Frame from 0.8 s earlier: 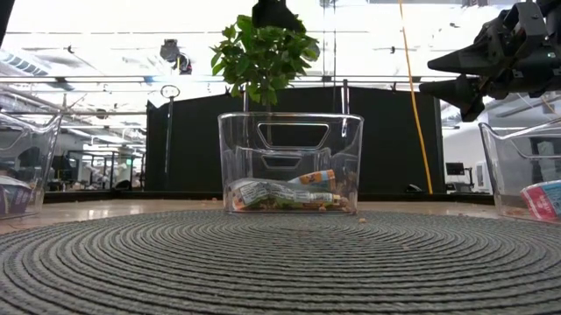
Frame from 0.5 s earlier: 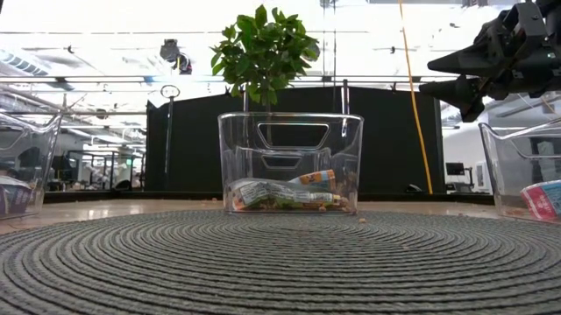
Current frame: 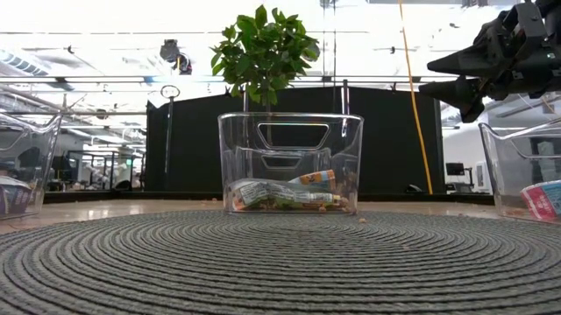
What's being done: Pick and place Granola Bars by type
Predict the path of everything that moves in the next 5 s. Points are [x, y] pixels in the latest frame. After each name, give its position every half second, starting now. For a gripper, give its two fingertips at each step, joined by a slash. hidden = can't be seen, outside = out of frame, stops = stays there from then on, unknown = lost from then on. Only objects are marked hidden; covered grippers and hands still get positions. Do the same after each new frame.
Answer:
robot's left gripper: outside outside [152, 16]/outside [130, 86]/[71, 43] [143, 90]/[117, 60] [144, 80]/[123, 48] [144, 84]/[126, 53] [145, 83]/[126, 50] [145, 82]/[126, 50] [145, 75]/[137, 56] [145, 74]/[138, 57]

